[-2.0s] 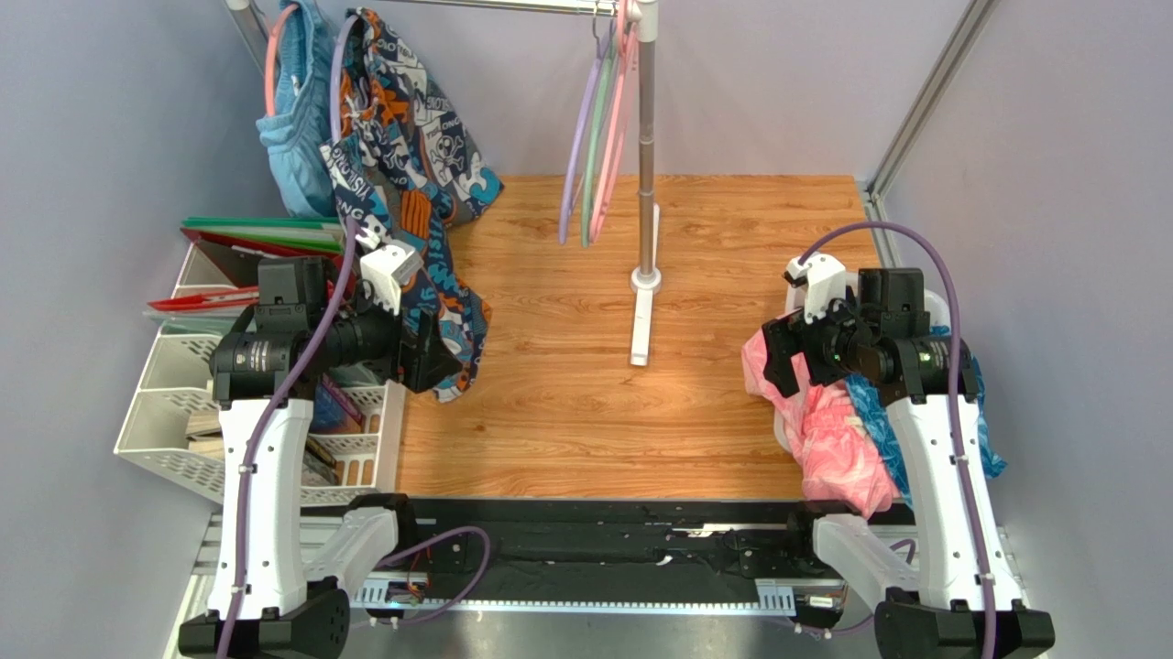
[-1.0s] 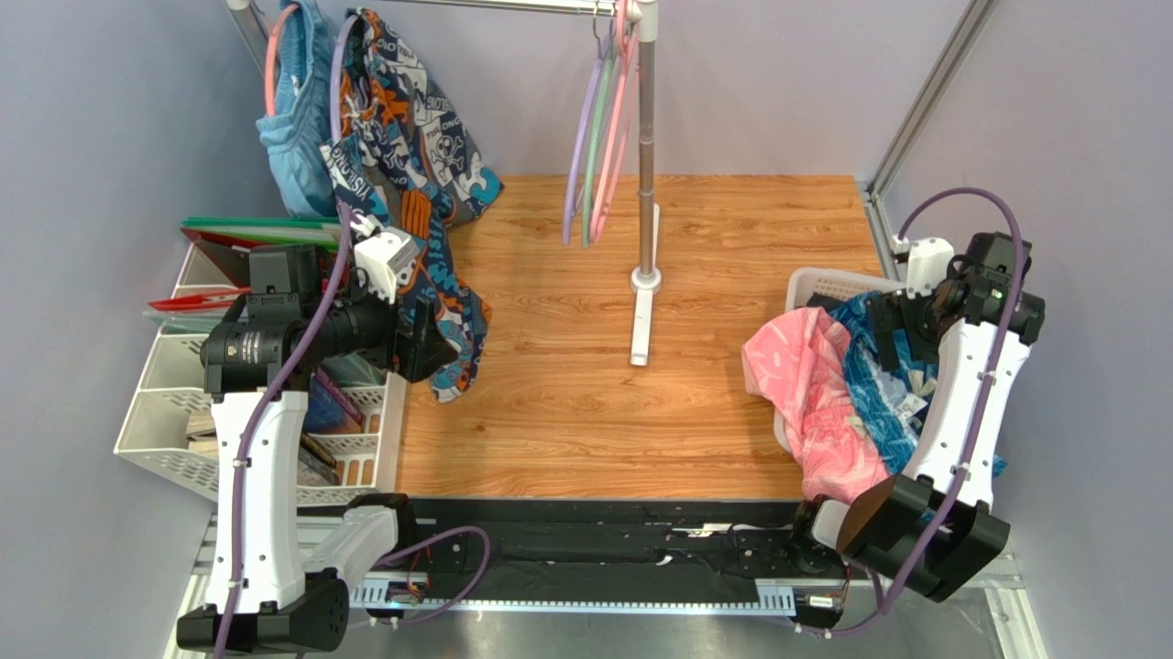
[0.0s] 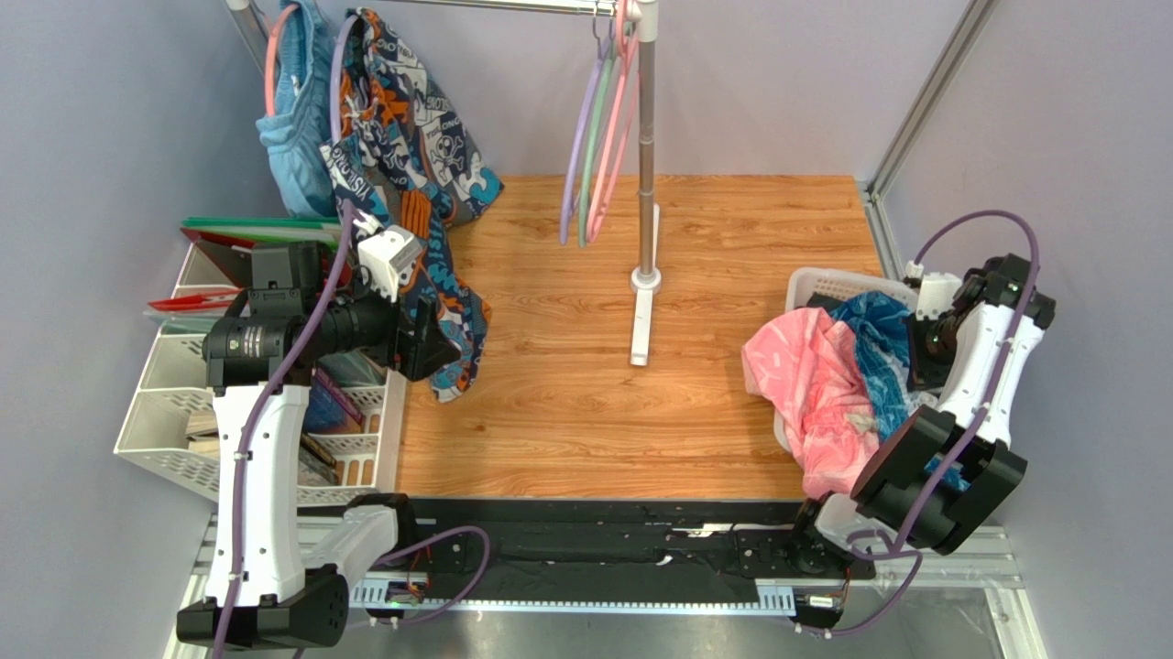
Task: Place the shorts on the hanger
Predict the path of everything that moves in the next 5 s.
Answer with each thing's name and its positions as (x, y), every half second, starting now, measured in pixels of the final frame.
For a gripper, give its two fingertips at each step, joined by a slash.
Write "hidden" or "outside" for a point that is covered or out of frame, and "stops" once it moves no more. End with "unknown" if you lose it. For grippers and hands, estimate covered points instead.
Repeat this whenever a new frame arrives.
blue patterned shorts: (902, 392) (907, 363) (858, 281) (755, 263) (645, 372) (603, 421) (604, 427) (605, 445) (605, 444) (605, 443) (619, 451)
robot's left gripper: (419, 326)/(458, 351) (419, 315)/(459, 342) (421, 298)/(460, 330) (429, 292)/(464, 328) (434, 299)/(468, 335) (439, 347)/(468, 379) (432, 363)/(462, 391) (432, 360)/(460, 381) (431, 343)/(462, 363) (430, 332)/(462, 352) (431, 333)/(462, 353)
robot's right gripper: (911, 387)/(911, 387) (927, 289)/(928, 289) (899, 144)/(899, 144) (773, 119)/(773, 119) (579, 310)/(594, 292) (601, 369)/(622, 320) (593, 392)/(595, 384) (582, 511)/(574, 458) (549, 383)/(554, 348) (556, 399)/(552, 361) (580, 399)/(580, 399)

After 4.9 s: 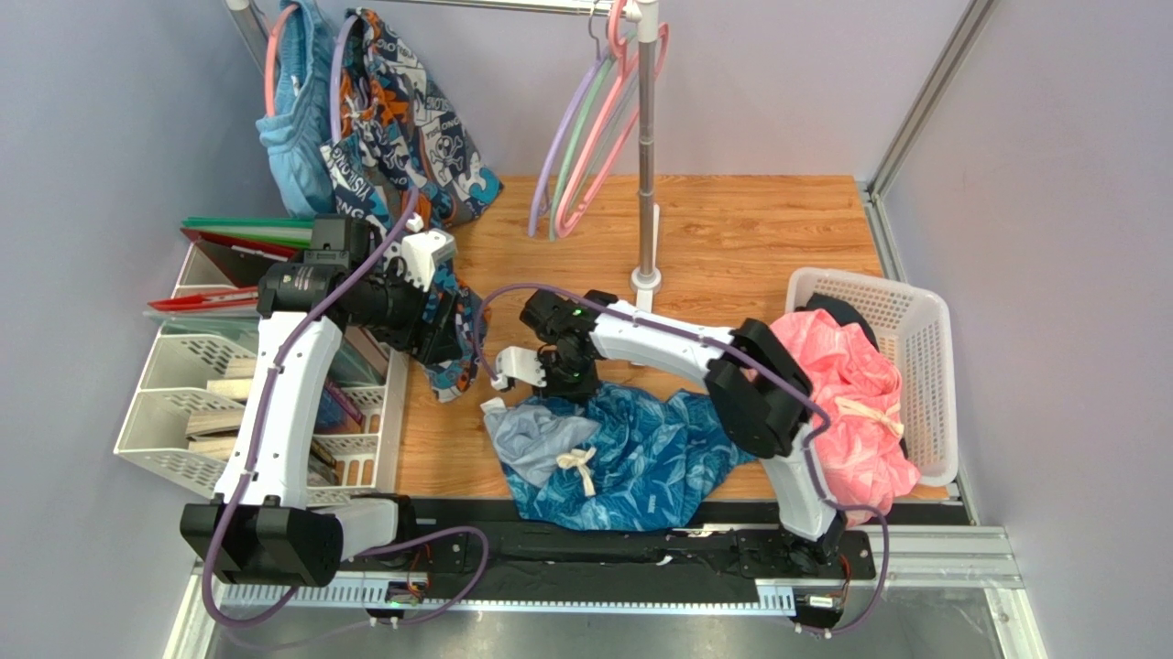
blue patterned shorts: (614, 454) (649, 436) (693, 434) (702, 451) (702, 454) (702, 454) (704, 451) (635, 429) (619, 400) (600, 387) (596, 333)
purple hanger: (572, 134) (573, 134) (577, 134) (577, 134) (583, 125) (596, 115) (594, 112) (602, 120) (596, 124) (594, 128) (589, 132)
robot's left gripper: (430, 333)/(462, 353) (443, 320)/(472, 345) (501, 370)/(514, 393) (548, 361)/(562, 380) (610, 392)/(623, 413) (631, 393)/(644, 414) (643, 407)/(644, 410) (531, 363)/(531, 363) (516, 362)/(516, 362) (498, 307)/(498, 307) (479, 241)/(479, 241)
robot's right gripper: (577, 400)/(576, 399) (642, 324)/(642, 323) (712, 328)/(712, 327) (759, 451)/(759, 451) (769, 464)/(769, 464) (768, 461)/(768, 460) (769, 451)/(769, 451) (760, 373)/(760, 372) (733, 296)/(734, 295) (753, 292)/(753, 292) (784, 203)/(785, 202)

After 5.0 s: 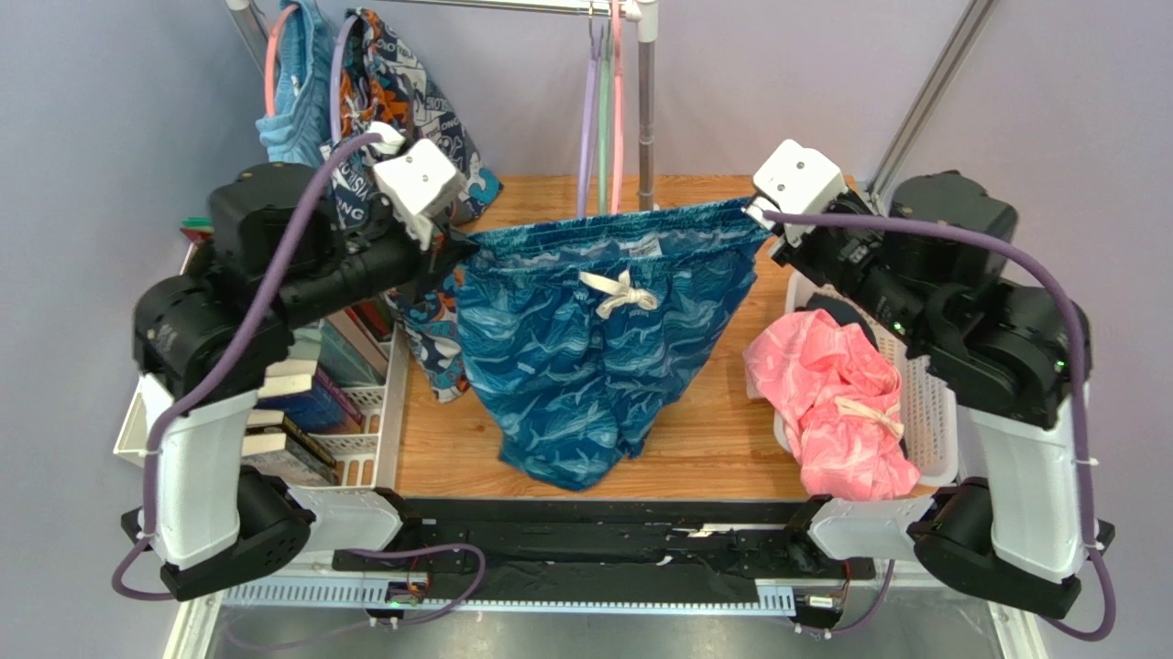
blue patterned shorts: (596, 329) (605, 405) (603, 441) stops
robot's left gripper: (479, 241)/(479, 241) (488, 365)/(488, 365) (513, 401)/(513, 401) (482, 319)/(511, 350) (506, 137)/(532, 155) (523, 122)/(540, 133) (530, 130)/(545, 140) (519, 124)/(540, 137) (502, 104)/(531, 125) (521, 116)/(548, 132) (540, 115)/(566, 123)
robot's right gripper: (784, 203)/(785, 202) (718, 337)/(718, 336) (687, 399)/(694, 381) (696, 352)/(733, 294) (705, 324)/(755, 272) (703, 325)/(754, 274) (705, 328)/(755, 277) stops

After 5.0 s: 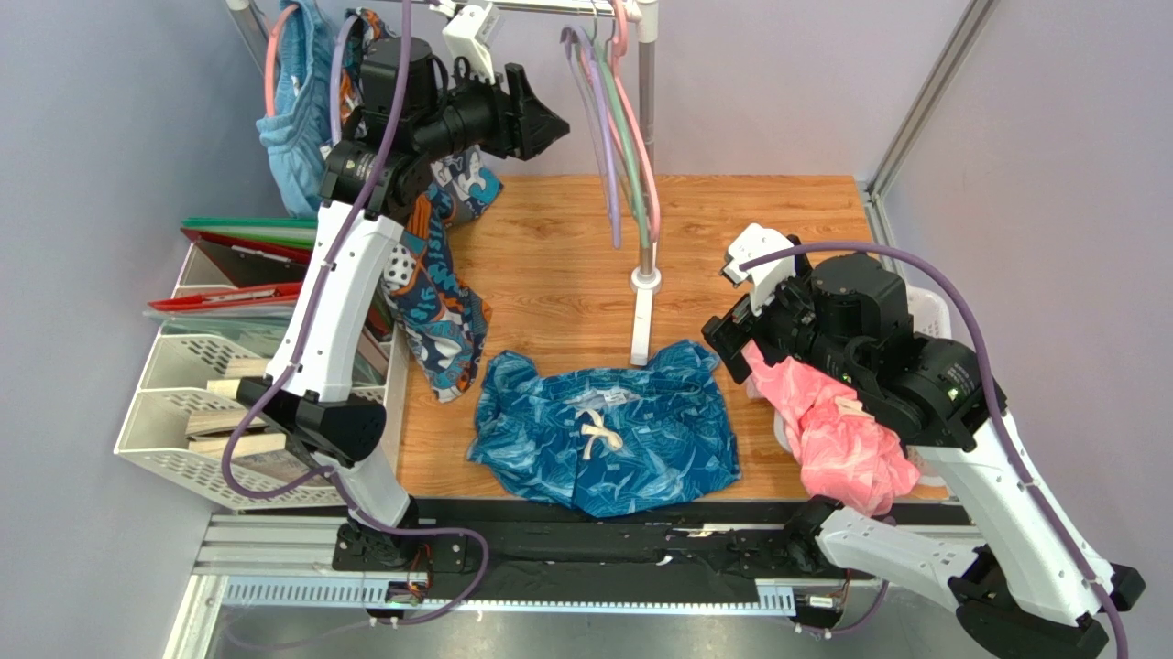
purple hanger: (596, 126) (601, 115) (603, 116) (603, 122) (577, 128) (521, 149) (482, 179) (502, 211) (553, 213) (577, 376) (578, 402)
robot's left gripper: (542, 116)/(568, 123) (595, 127)/(607, 126) (624, 129)/(633, 125) (630, 127)/(632, 126) (605, 117)/(605, 117) (567, 166)/(567, 166) (542, 231)/(542, 231) (539, 246)/(541, 245) (485, 318)/(518, 354) (454, 316)/(475, 383) (506, 377)/(505, 402)
robot's right gripper: (708, 336)/(758, 285) (709, 338)/(759, 287) (711, 340)/(761, 289) (712, 340)/(762, 289) (715, 338)/(765, 287) (698, 287)/(752, 231) (557, 292)/(596, 231) (527, 279)/(530, 276) (628, 299)/(631, 294) (682, 434)/(681, 428) (683, 440)/(683, 433)

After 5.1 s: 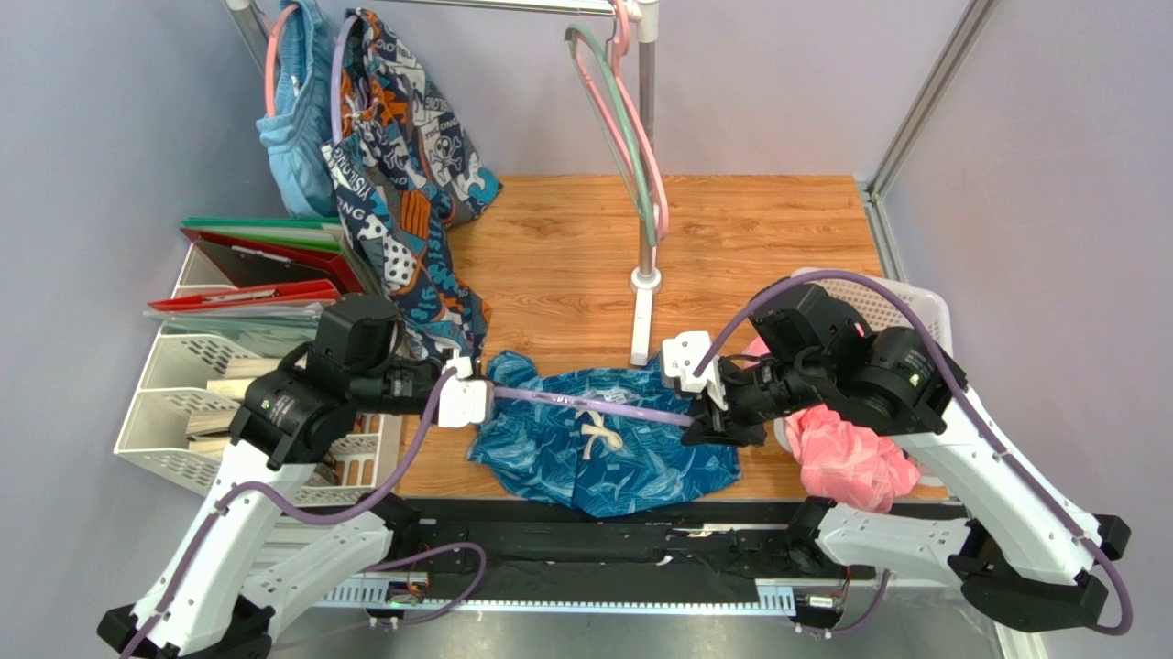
purple hanger: (577, 403) (626, 405) (659, 392) (698, 369) (696, 377) (685, 378) (667, 384) (646, 387) (636, 390) (624, 390) (611, 388)
robot's left gripper: (507, 392)/(507, 393) (531, 401)/(531, 401) (522, 365)/(526, 382) (523, 368)/(523, 387) (521, 394)/(514, 414) (520, 412)/(520, 412) (521, 429)/(521, 429) (528, 436)/(528, 436) (513, 364)/(510, 398) (511, 398)/(510, 432) (533, 415)/(533, 415)
robot's right gripper: (682, 439)/(681, 433) (607, 392)/(609, 354) (634, 382)/(634, 379) (674, 360)/(674, 357) (662, 369)/(662, 365) (655, 358)/(656, 355) (637, 377)/(636, 374) (611, 386)/(610, 383) (597, 389)/(596, 386) (591, 382)/(590, 379) (593, 378)/(592, 371)

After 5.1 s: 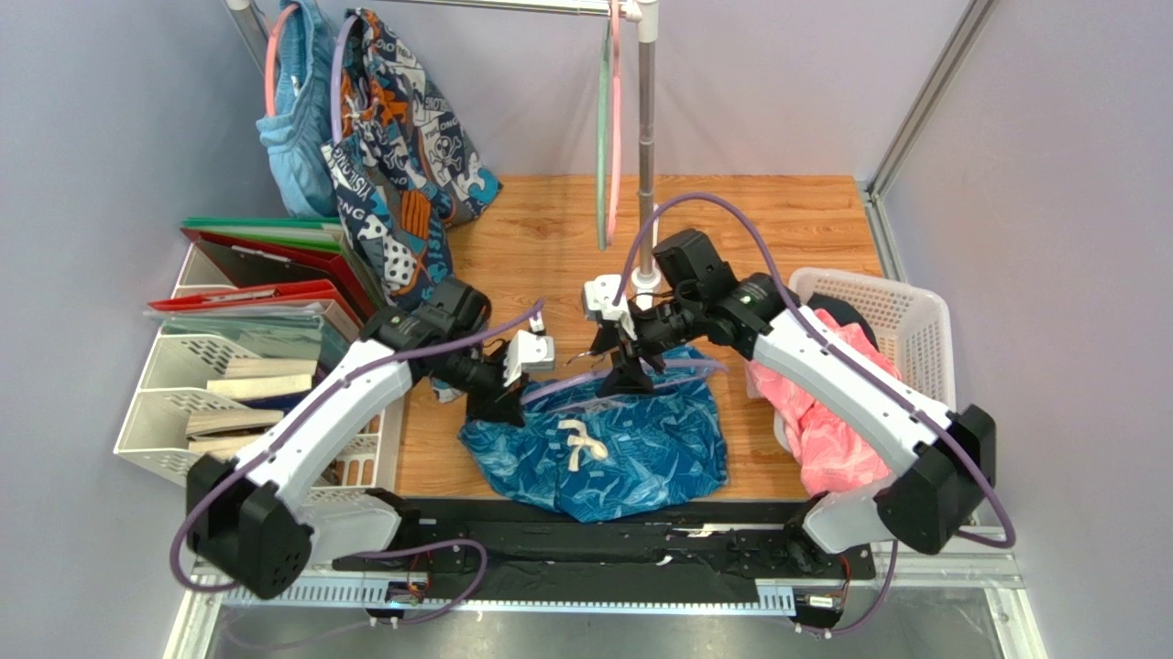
blue patterned shorts: (598, 439) (590, 448) (592, 450) (591, 448) (589, 440) (590, 430) (590, 425) (583, 426) (584, 428) (588, 428) (592, 414)
purple hanger: (609, 388) (605, 432) (609, 455) (601, 431) (593, 400) (592, 383) (589, 373) (579, 377) (578, 383) (583, 390) (579, 370)
robot's left gripper: (525, 421)/(525, 421) (512, 448)/(512, 450) (513, 451)/(512, 453) (513, 448)/(513, 450) (495, 423)/(495, 424) (491, 413)/(491, 415) (505, 393)/(505, 394) (500, 397)/(500, 399) (507, 397)/(506, 398) (504, 393)/(503, 397) (472, 279)/(499, 339)
robot's right gripper: (597, 393)/(591, 355) (638, 358)/(659, 309) (644, 397)/(668, 366) (657, 413)/(677, 386) (690, 384)/(691, 383) (721, 372)/(722, 372) (724, 349)/(725, 349) (702, 349)/(729, 307) (626, 396)/(625, 348) (586, 391)/(586, 385) (590, 359)/(592, 354)

